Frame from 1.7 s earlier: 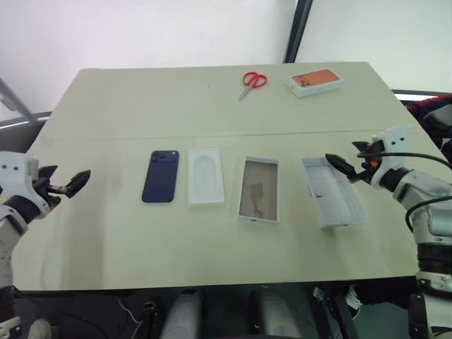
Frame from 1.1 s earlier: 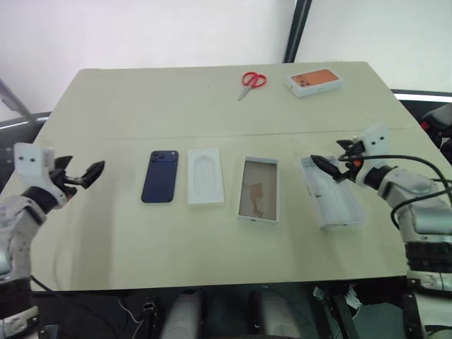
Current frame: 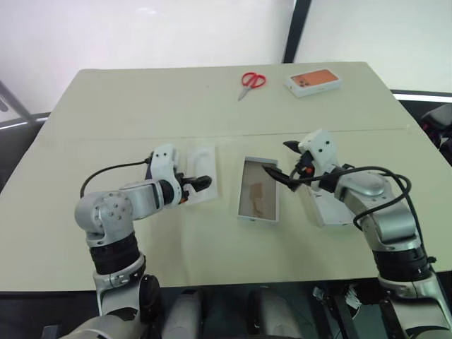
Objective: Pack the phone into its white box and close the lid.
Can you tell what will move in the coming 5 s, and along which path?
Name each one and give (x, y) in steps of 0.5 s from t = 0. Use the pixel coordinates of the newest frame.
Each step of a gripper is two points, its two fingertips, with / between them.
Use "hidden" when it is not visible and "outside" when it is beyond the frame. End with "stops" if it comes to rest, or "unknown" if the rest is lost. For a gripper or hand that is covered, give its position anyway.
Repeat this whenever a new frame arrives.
white insert tray: (201, 174) (204, 175) (206, 176) (206, 167) (214, 163) (238, 174) (251, 181) (256, 185) (259, 188) stops
left gripper: (211, 179)/(200, 182) (212, 178)/(201, 181) (212, 176)/(202, 180) (205, 171)/(199, 172) (207, 168)/(204, 169) (228, 174)/(227, 179) (236, 176)/(234, 182) (232, 173)/(223, 177) (221, 184)/(208, 179) (202, 215)/(186, 190) (202, 215)/(186, 189)
right gripper: (262, 166)/(283, 143) (259, 176)/(279, 151) (257, 187)/(274, 160) (255, 200)/(268, 169) (263, 201)/(277, 170) (284, 195)/(299, 165) (290, 191)/(304, 164) (282, 187)/(295, 163) (274, 183)/(282, 166) (264, 177)/(265, 174) (256, 180)/(257, 178)

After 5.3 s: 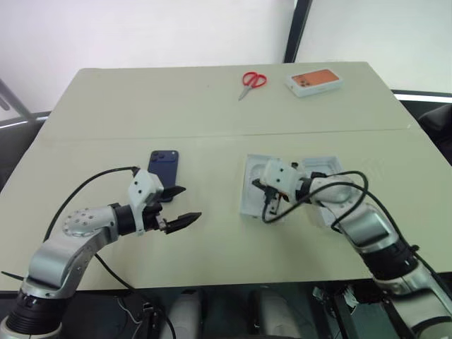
dark blue phone: (161, 176) (161, 176) (161, 176) (161, 176) (161, 176) (162, 174) (165, 172) (167, 169) (203, 161) (254, 183) (260, 189)
white insert tray: (262, 185) (265, 188) (264, 191) (264, 191) (264, 191) (264, 191) (264, 191) (264, 191) (267, 191) stops
white box base: (262, 187) (265, 190) (264, 193) (264, 193) (264, 193) (264, 193) (264, 193) (264, 193) (267, 194) stops
left gripper: (201, 213)/(186, 189) (198, 210)/(183, 186) (171, 180)/(149, 166) (149, 173)/(142, 176) (162, 172)/(152, 177) (165, 174)/(157, 179) (170, 179)/(164, 182) (169, 176)/(163, 179) (205, 170)/(198, 174) (255, 189)/(248, 192) (266, 191)/(257, 193)
right gripper: (252, 183)/(253, 181) (258, 206)/(258, 204) (242, 177)/(243, 175) (192, 189)/(193, 186) (174, 191)/(175, 189) (175, 190)/(176, 188) (177, 189)/(178, 186) (200, 178)/(201, 176) (241, 182)/(242, 179) (292, 179)/(293, 177) (296, 179)/(297, 176)

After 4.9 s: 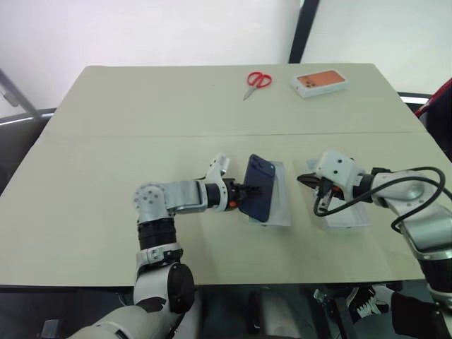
dark blue phone: (257, 188) (273, 194) (273, 194) (273, 194) (278, 194) stops
white box base: (269, 194) (273, 196) (273, 196) (273, 196) (278, 196) stops
white box lid with blue phone picture: (334, 191) (334, 191) (334, 191) (334, 191) (338, 193) (339, 194) (339, 194) (339, 194) (332, 182) (273, 158) (242, 180)
left gripper: (262, 189)/(254, 193) (282, 196)/(272, 196) (225, 179)/(220, 181) (233, 193)/(230, 194) (256, 205)/(254, 206) (261, 202)/(258, 204) (248, 198)/(246, 200) (229, 204)/(227, 206) (225, 203)/(224, 205) (208, 190)/(206, 192) (208, 185)/(207, 188)
right gripper: (297, 179)/(297, 177) (295, 178)/(295, 176) (296, 177)/(296, 175) (294, 184)/(295, 182) (298, 194)/(299, 192) (301, 197)/(301, 195) (305, 195)/(315, 186) (309, 197)/(329, 184) (313, 192)/(323, 188) (266, 170)/(272, 170) (231, 184)/(237, 186)

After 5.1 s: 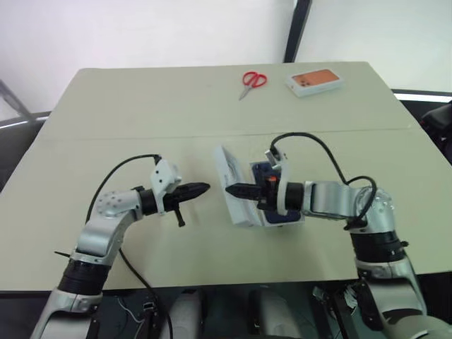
white box lid with blue phone picture: (237, 186) (241, 182) (259, 179) (263, 185) (263, 185) (271, 185) (277, 188) stops
left gripper: (210, 185)/(208, 187) (220, 179)/(219, 181) (253, 172)/(251, 174) (251, 163)/(250, 165) (225, 180)/(224, 182) (243, 188)/(242, 190) (255, 194)/(254, 196) (259, 198)/(258, 200) (258, 197)/(256, 199) (257, 195)/(256, 197) (258, 193)/(256, 195)
right gripper: (225, 189)/(232, 191) (239, 171)/(249, 177) (274, 160)/(283, 166) (297, 165)/(311, 155) (292, 174)/(295, 172) (295, 179)/(297, 176) (298, 184)/(299, 182) (302, 187)/(303, 185) (300, 187)/(301, 185) (300, 191)/(301, 189) (300, 197)/(301, 194)

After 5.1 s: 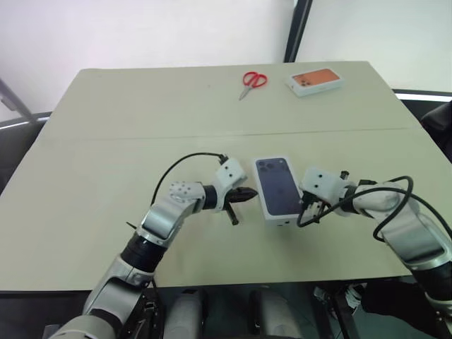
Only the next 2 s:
left gripper: (258, 192)/(256, 194) (261, 185)/(260, 187) (265, 174)/(263, 176) (261, 174)/(259, 177) (148, 163)/(146, 165)
right gripper: (300, 198)/(301, 196) (299, 206)/(300, 204) (297, 215)/(298, 213) (295, 201)/(295, 198) (298, 148)/(299, 145)

